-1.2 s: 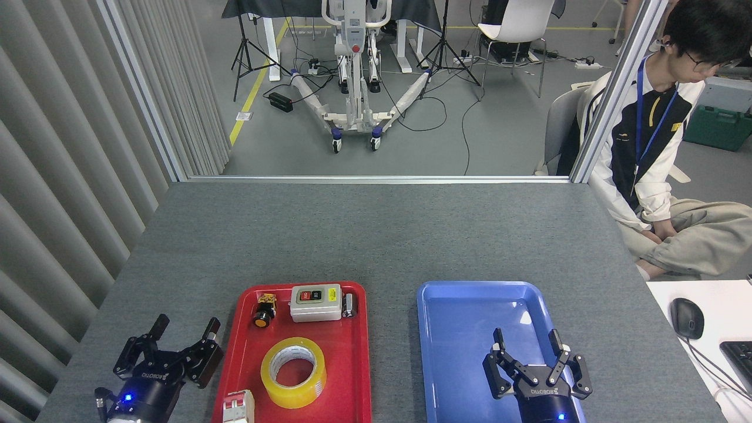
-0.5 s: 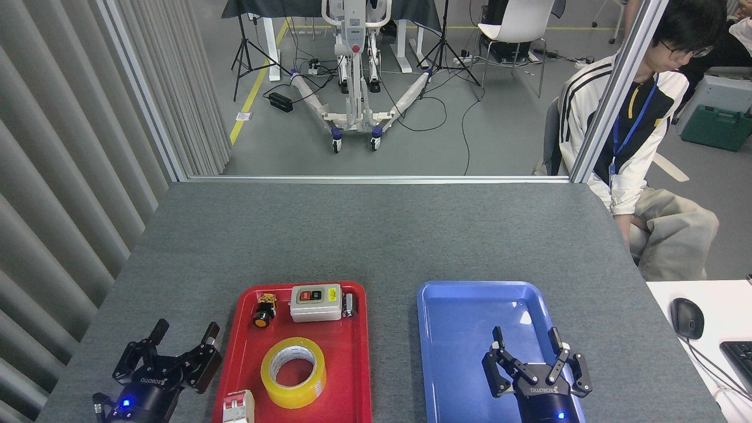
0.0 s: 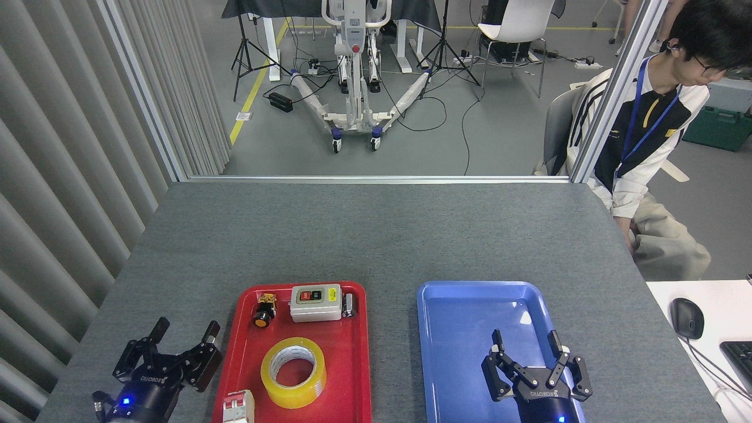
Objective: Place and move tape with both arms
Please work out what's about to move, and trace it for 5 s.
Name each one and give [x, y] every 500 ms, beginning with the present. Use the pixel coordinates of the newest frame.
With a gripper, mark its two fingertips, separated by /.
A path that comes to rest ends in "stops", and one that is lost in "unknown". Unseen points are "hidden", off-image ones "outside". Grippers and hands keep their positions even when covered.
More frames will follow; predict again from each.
yellow tape roll: [294, 372] [294, 372] [294, 372] [294, 372] [294, 372] [293, 374] [294, 374] [314, 359] [367, 307] [389, 331] [406, 349]
robot's left gripper: [169, 317]/[216, 321] [168, 311]/[214, 321] [209, 303]/[246, 321] [247, 323]/[279, 339] [249, 342]/[282, 360] [255, 343]/[281, 362] [275, 355]/[289, 367] [303, 347]/[303, 347] [369, 288]/[369, 288] [388, 315]/[388, 315] [405, 331]/[406, 332]
robot's right gripper: [548, 332]/[496, 332] [548, 332]/[496, 333] [547, 333]/[494, 335] [547, 333]/[494, 335] [547, 337]/[494, 340] [542, 338]/[490, 342] [542, 339]/[489, 343] [537, 341]/[485, 347] [478, 348]/[438, 385] [444, 347]/[408, 394] [387, 383]/[387, 383]

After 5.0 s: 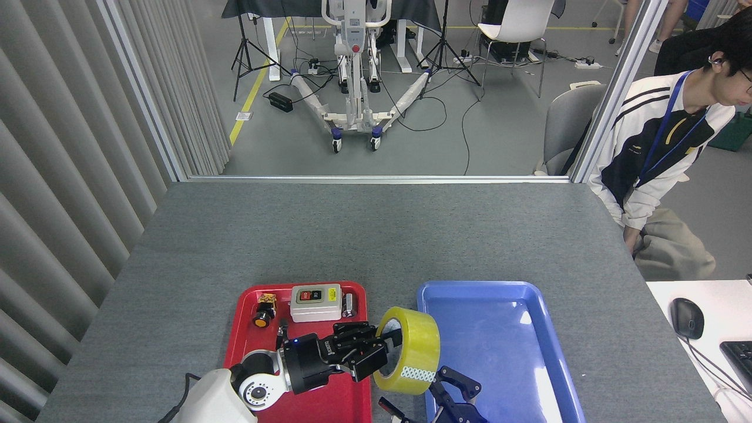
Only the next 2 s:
yellow tape roll: [407, 350] [449, 344] [498, 331] [499, 358] [490, 359]
robot's left gripper: [405, 330]/[407, 333] [387, 317]/[403, 341] [263, 266]/[291, 280] [217, 286]/[262, 291] [205, 296]/[255, 300]
robot's right gripper: [387, 384]/[387, 384] [400, 379]/[400, 379] [471, 349]/[471, 349] [512, 375]/[472, 400] [514, 322]/[470, 340]

